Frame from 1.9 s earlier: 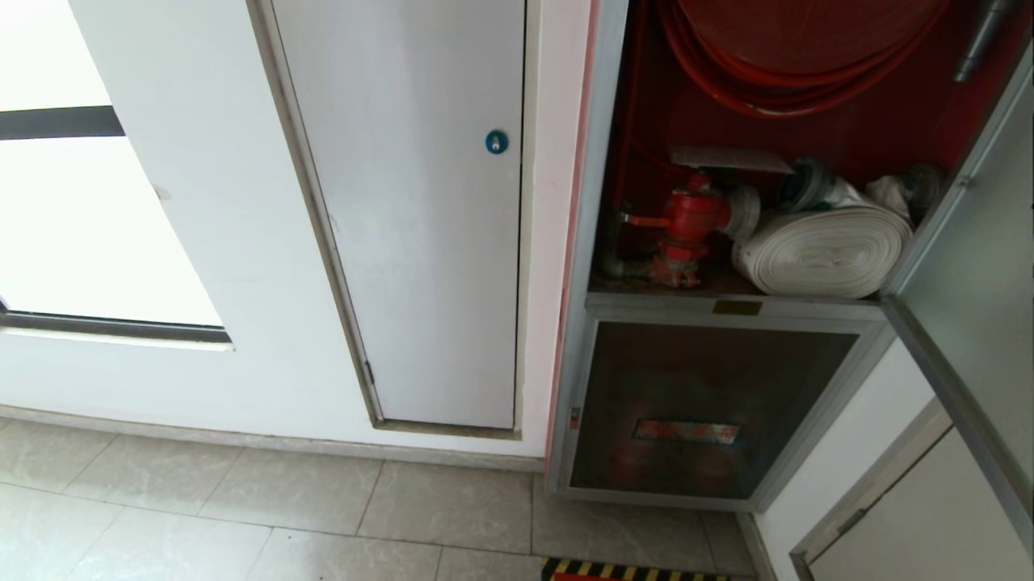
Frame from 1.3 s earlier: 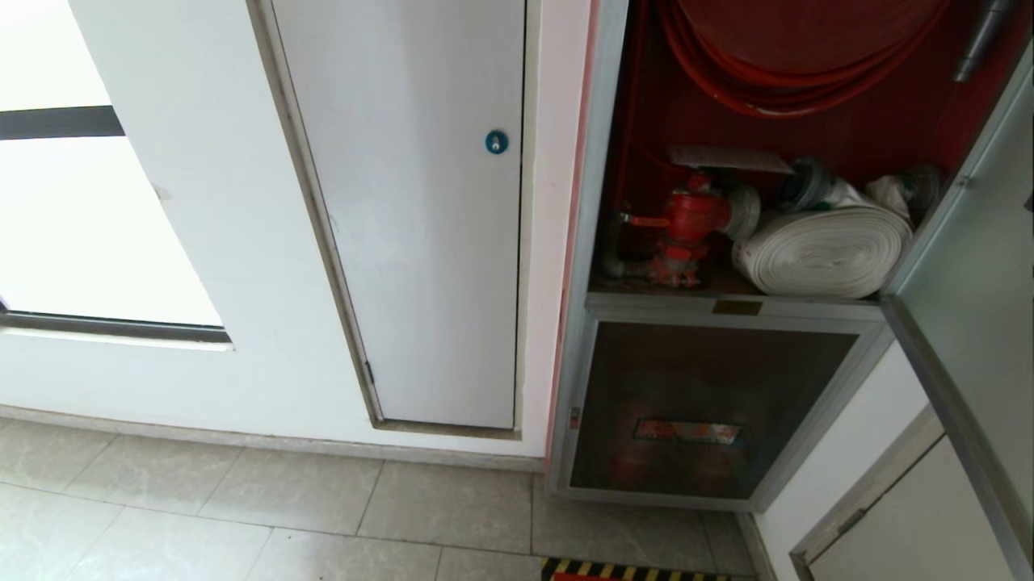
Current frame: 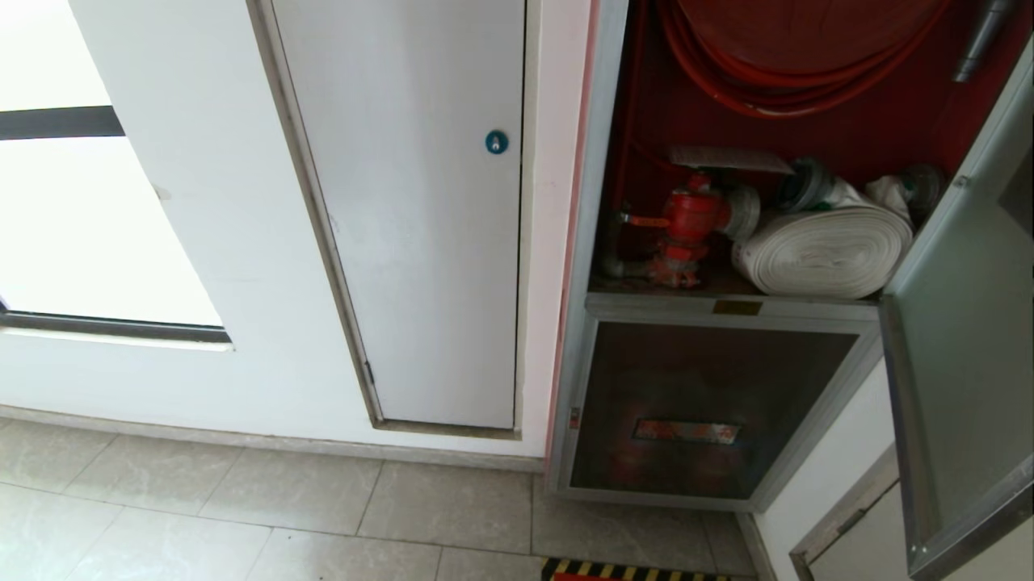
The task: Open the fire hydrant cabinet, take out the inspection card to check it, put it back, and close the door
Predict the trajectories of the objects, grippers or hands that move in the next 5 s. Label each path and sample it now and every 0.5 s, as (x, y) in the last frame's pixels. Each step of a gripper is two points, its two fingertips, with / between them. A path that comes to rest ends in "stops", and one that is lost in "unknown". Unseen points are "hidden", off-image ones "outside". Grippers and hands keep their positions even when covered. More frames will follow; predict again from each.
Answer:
metal-framed glass cabinet door: (971, 315) (960, 298) (945, 275) (916, 238) (872, 186) (818, 161) (806, 152) stops
robot's right gripper: outside outside outside (945, 254)/(947, 254) (843, 223)/(844, 223) (774, 179)/(775, 179) (745, 171)/(746, 171) (747, 192)/(748, 192) (840, 228)/(841, 229) outside outside

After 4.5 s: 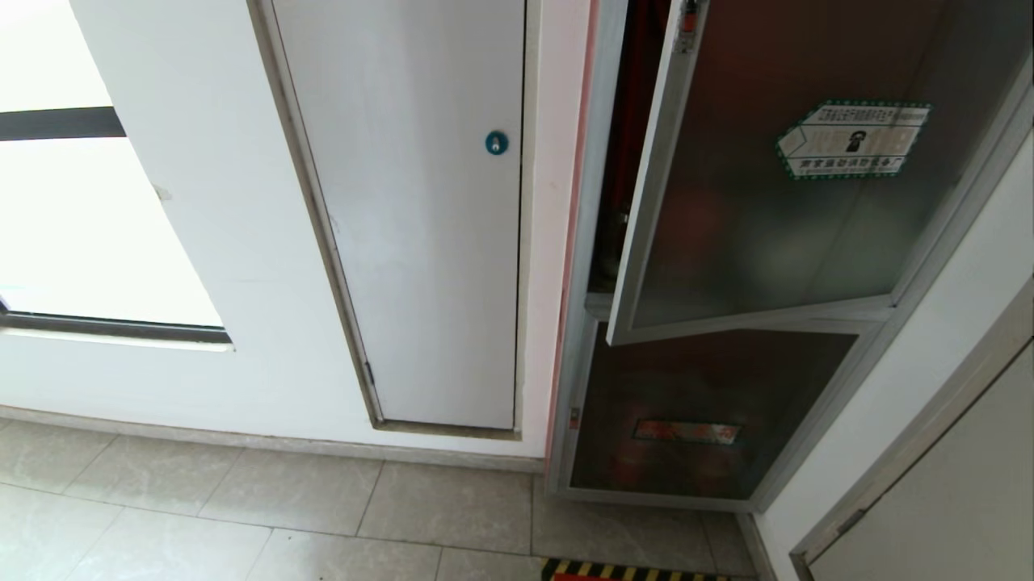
metal-framed glass cabinet door: (806, 152) (806, 152) (806, 152) (806, 152) (806, 152) (820, 160) (851, 181) (891, 226) (923, 269) (934, 286) (934, 286)

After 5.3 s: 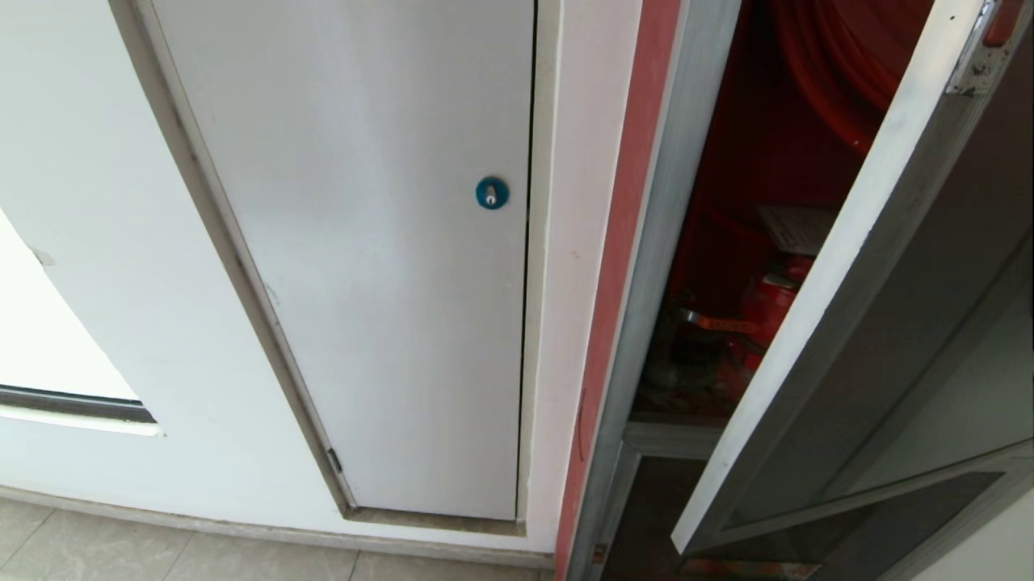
metal-framed glass cabinet door: (934, 286) (934, 286) (934, 286) (924, 277) (889, 246) (863, 229) (857, 225) stops
robot's right gripper: outside outside (963, 351)/(962, 350) (872, 295)/(872, 295) (805, 220)/(806, 220) (747, 203)/(748, 203) (717, 197)/(718, 197) (708, 205)/(709, 206) (706, 191)/(707, 191) (697, 186)/(698, 186) (703, 179)/(705, 179)

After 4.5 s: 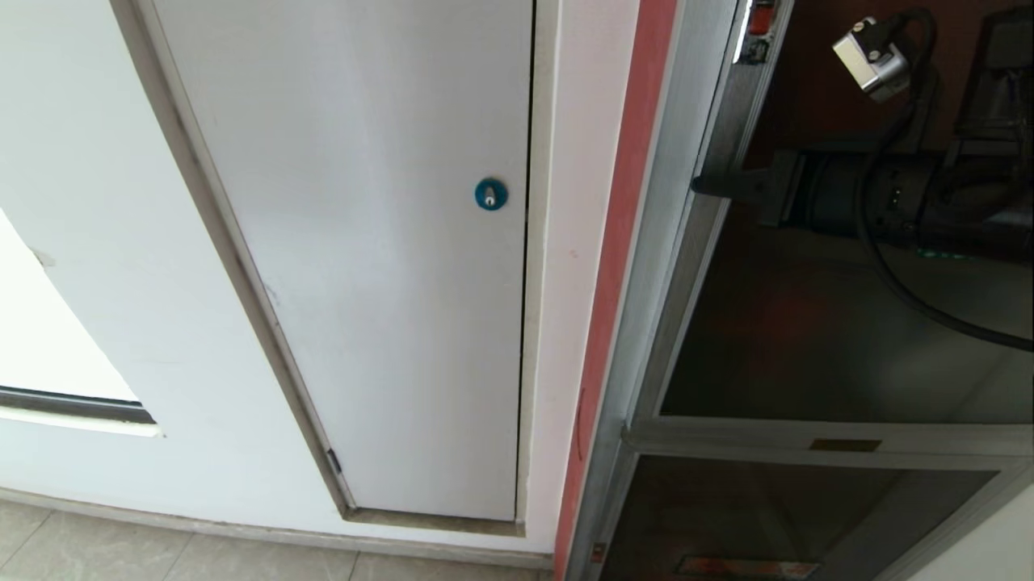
robot's right gripper: (698, 185)/(699, 185) (704, 179)/(705, 179) (719, 175)/(721, 175) (753, 134)/(754, 134) (805, 28)/(807, 29) outside outside outside outside outside outside/(769, 0)

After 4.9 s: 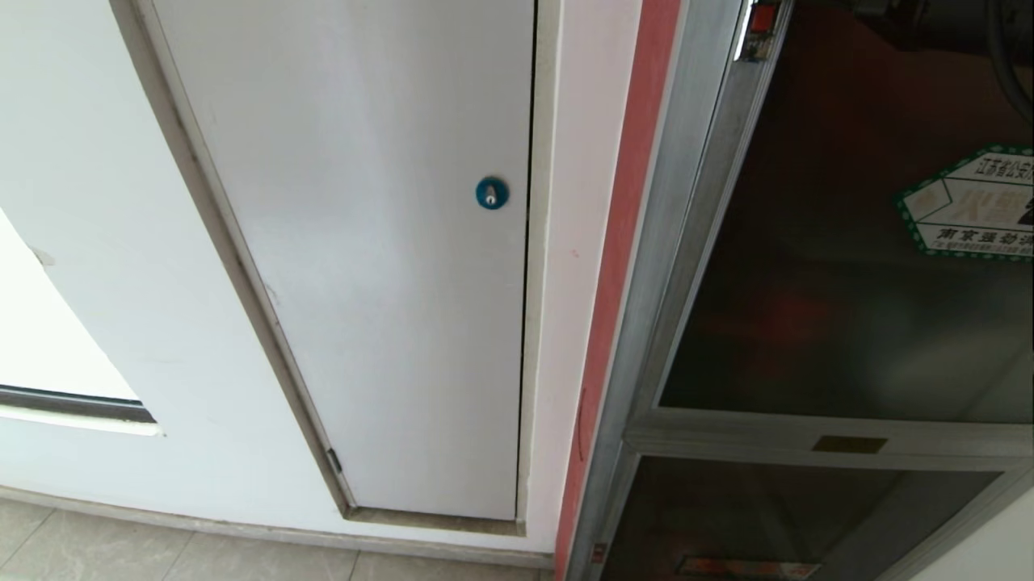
robot's right gripper: outside (765, 7)/(767, 8) (757, 16)/(759, 17) (749, 18)/(750, 19) (755, 25)/(757, 26) (757, 25)/(758, 25) (776, 9)/(777, 10) outside outside outside outside

